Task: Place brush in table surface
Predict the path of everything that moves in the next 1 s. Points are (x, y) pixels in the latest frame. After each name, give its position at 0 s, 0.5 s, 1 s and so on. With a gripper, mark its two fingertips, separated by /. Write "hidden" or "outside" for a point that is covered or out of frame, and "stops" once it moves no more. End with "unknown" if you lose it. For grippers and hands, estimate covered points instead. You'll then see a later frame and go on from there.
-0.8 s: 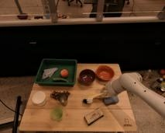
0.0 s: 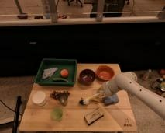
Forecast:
robot's right gripper: (99, 95)/(98, 94) (102, 100)/(97, 88) (105, 102)/(98, 85)

